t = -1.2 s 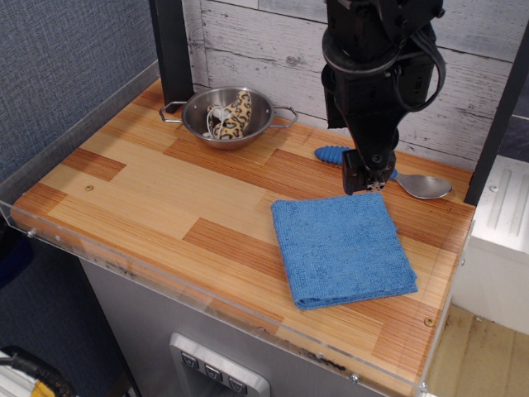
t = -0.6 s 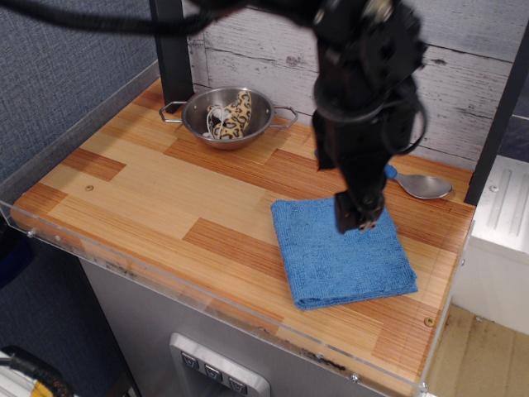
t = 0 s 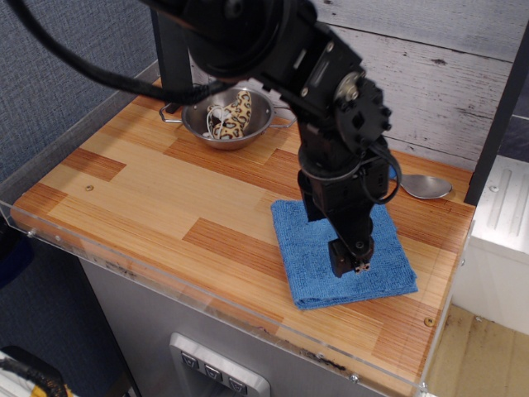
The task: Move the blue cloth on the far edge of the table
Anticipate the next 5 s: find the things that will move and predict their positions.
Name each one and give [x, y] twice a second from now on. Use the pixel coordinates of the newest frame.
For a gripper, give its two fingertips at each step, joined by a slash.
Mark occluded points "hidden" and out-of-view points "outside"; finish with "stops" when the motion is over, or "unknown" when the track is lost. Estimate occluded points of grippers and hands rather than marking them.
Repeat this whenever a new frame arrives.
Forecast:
blue folded cloth: [341, 250] [338, 251] [323, 256] [307, 261] [282, 256] [238, 236] [174, 214] [118, 206] [87, 203] stops
black robot gripper: [314, 220]/[341, 275] [308, 225]/[338, 274] [292, 234]/[324, 281] [276, 243]/[309, 289] [251, 242]/[286, 284] [208, 224]/[244, 261] [144, 206]/[180, 237] [84, 204]/[122, 230] [50, 205]/[90, 227] [52, 205]/[92, 226] [55, 183]/[96, 205]

